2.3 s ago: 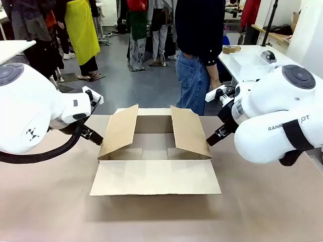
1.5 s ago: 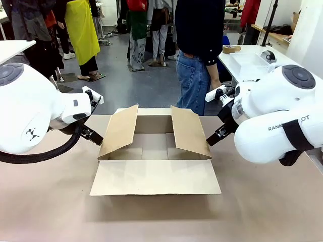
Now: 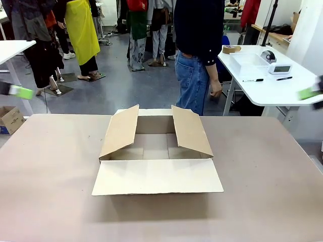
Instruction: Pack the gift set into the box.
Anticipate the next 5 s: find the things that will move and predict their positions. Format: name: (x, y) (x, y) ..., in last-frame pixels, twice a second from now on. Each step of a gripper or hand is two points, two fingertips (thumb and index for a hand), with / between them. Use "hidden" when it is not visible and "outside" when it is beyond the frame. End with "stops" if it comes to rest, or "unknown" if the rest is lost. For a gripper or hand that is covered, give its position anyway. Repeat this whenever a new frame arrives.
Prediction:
white marker with black cap: (253, 80) (253, 80) (253, 80) (254, 80) (255, 72) (254, 58) (249, 66) (248, 71) stops
hand on the left: (210, 94)/(215, 97) (228, 74)/(230, 78) (250, 69)/(253, 73) (260, 76)/(267, 78) (261, 68)/(266, 71) (262, 53)/(264, 58) (255, 60)/(258, 64) (254, 62)/(259, 65) (270, 63)/(276, 66) (278, 69)/(284, 73) (271, 70)/(276, 75)
robot's left gripper: (34, 97)/(29, 93) outside outside outside (59, 87)/(52, 96) (86, 88)/(76, 96) (136, 107)/(112, 104) (139, 105)/(114, 103) (145, 134)/(118, 130) (140, 132)/(114, 128) (125, 123)/(98, 118)
robot's right gripper: (306, 108)/(294, 98) outside outside outside (282, 104)/(265, 90) (247, 119)/(229, 109) (250, 114)/(232, 104) stops

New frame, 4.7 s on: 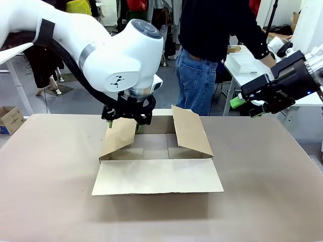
hand on the left: (278, 72)/(283, 77) (267, 69)/(272, 73) (255, 67)/(260, 70) (248, 65)/(254, 68) (253, 59)/(258, 62) (260, 49)/(265, 52) outside outside outside outside outside
robot's left gripper: (137, 129)/(111, 125) (117, 116)/(89, 112) (96, 123)/(68, 124) (87, 131)/(62, 138) stops
robot's right gripper: (250, 115)/(232, 105) (250, 115)/(232, 105) (250, 115)/(232, 105) (250, 115)/(232, 105) (250, 115)/(232, 105) (185, 130)/(160, 133) (187, 131)/(163, 140) (185, 130)/(162, 140) (198, 131)/(175, 141) (218, 119)/(192, 128) (250, 132)/(220, 130)

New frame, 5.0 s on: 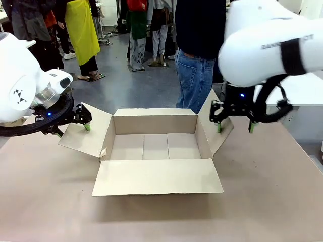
white plastic basket: hidden (249, 64) (249, 64) (249, 64) (249, 64) (249, 64) (249, 64) (236, 60) (219, 65) (205, 73) (194, 74)
gray CAMPUS pencil case: hidden (268, 57) hidden (265, 51) (254, 56) (252, 57) (249, 58) (239, 55) (223, 60) (208, 69) (198, 71)
white digital clock: hidden (251, 68) (251, 68) (251, 68) (251, 68) (251, 68) (251, 68) (229, 62) (206, 65) (187, 72) (175, 73)
white marker with black cap: hidden (249, 73) (249, 73) (249, 73) (249, 73) hidden hidden hidden hidden hidden (169, 79)
hand on the left: outside (268, 53)/(276, 52) (266, 53)/(273, 54) (266, 46)/(272, 46) (248, 55)/(253, 57) (248, 59)/(251, 63) (248, 62)/(250, 70) (227, 60)/(228, 66) (200, 61)/(201, 67) (177, 65)/(179, 72) (165, 64)/(163, 71)
hand on the right: outside outside outside outside outside outside (236, 53)/(241, 53) (233, 47)/(241, 48) (227, 51)/(233, 52) (220, 59)/(226, 60) (215, 64)/(220, 66)
robot's right gripper: (250, 132)/(220, 130) (256, 145)/(230, 137) (254, 142)/(227, 136) stops

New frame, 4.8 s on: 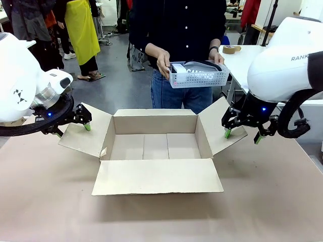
white plastic basket: (199, 75) (186, 74) (170, 104) (155, 134) (155, 140) stops
gray CAMPUS pencil case: (201, 72) (193, 71) (179, 100) (165, 130) (165, 139) (165, 143) stops
white digital clock: (179, 74) (168, 71) (150, 100) (132, 130) (132, 139) (133, 143) (133, 143) (133, 143) (133, 143) hidden hidden
white marker with black cap: (175, 82) (160, 76) (141, 106) (122, 136) (123, 145) (123, 148) (123, 148) (123, 148) (123, 148) hidden hidden
black pen: hidden hidden hidden (120, 140) (120, 148) (121, 151) (121, 151) (121, 151) (121, 151) hidden hidden
hand on the left: (169, 66)/(169, 74) (159, 60)/(155, 67) (139, 89)/(133, 96) (119, 118)/(111, 125) (128, 114)/(117, 122) (136, 111)/(130, 118) (138, 110)/(134, 117) (134, 110)/(130, 117) (121, 109)/(120, 115) (115, 107)/(117, 116) (119, 105)/(121, 120)
hand on the right: (217, 63)/(222, 65) (212, 65)/(218, 68) (201, 92)/(207, 96) (191, 118)/(197, 124) (185, 113)/(195, 121) (190, 111)/(197, 118) (196, 112)/(200, 116) (193, 111)/(198, 116) (190, 108)/(196, 112) (189, 109)/(195, 112) (190, 111)/(193, 115)
robot's left gripper: (88, 129)/(63, 136) (88, 129)/(63, 136) (88, 129)/(63, 136) (88, 129)/(63, 136) (88, 129)/(63, 136) (88, 129)/(63, 136) (88, 129)/(63, 136) (82, 115)/(58, 124) outside outside outside
robot's right gripper: (255, 142)/(227, 136) (255, 142)/(227, 136) (255, 142)/(227, 136) (255, 142)/(227, 136) (255, 142)/(227, 136) (255, 142)/(227, 136) (255, 142)/(227, 136) (261, 135)/(234, 127) outside outside outside

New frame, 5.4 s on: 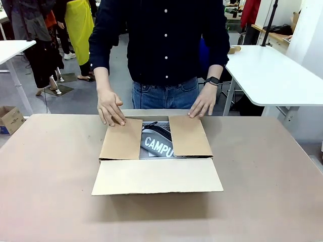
hand on the left: (122, 104)/(124, 124) (100, 120)/(114, 129) (81, 140)/(106, 155) (110, 143)/(108, 160) (124, 133)/(112, 148) (131, 121)/(116, 132) (135, 113)/(119, 122) stops
hand on the right: (190, 113)/(191, 117) (191, 113)/(202, 120) (183, 113)/(195, 120) (166, 111)/(180, 120) (167, 112)/(179, 122) (173, 115)/(182, 124) (177, 116)/(183, 125) (177, 116)/(183, 125) (177, 116)/(184, 125) (177, 117)/(186, 127) (177, 117)/(188, 129)
robot's left gripper: outside outside outside outside outside outside outside (83, 75)/(74, 87) (102, 92)/(94, 97) (123, 83)/(120, 76) (118, 97)/(117, 88)
robot's right gripper: outside outside outside outside outside outside outside (255, 119)/(230, 108) (227, 128)/(207, 122) (175, 103)/(160, 103) (167, 97)/(155, 100)

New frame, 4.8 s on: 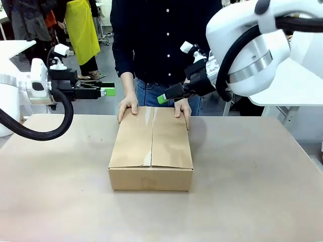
brown tape roll: hidden (229, 49) (229, 49) (229, 49) (229, 49) (229, 49) (229, 49) (229, 49) (226, 47) (219, 44) (209, 43)
hand on the left: (135, 113)/(119, 122) (135, 113)/(119, 122) (135, 113)/(119, 122) (135, 113)/(119, 122) (135, 114)/(119, 122) (135, 114)/(119, 122) (132, 111)/(120, 118) (182, 101)/(178, 108) (201, 75)/(202, 84) (204, 50)/(210, 63) (201, 35)/(210, 50)
hand on the right: (177, 117)/(188, 129) (177, 117)/(188, 129) (177, 117)/(188, 128) (177, 117)/(187, 128) (177, 116)/(187, 127) (177, 116)/(187, 127) (180, 111)/(187, 118) (203, 88)/(207, 91) (221, 50)/(229, 50) (214, 43)/(224, 42) (202, 36)/(211, 39)
robot's left gripper: (115, 92)/(114, 85) (118, 113)/(118, 102) (118, 117)/(118, 105) (124, 134)/(126, 119) (129, 142)/(132, 127) (132, 146)/(134, 130) stops
robot's right gripper: (173, 100)/(159, 100) (166, 92)/(166, 102) (178, 116)/(176, 129) (168, 117)/(162, 128) (163, 125)/(159, 137) (163, 130)/(160, 145) stops

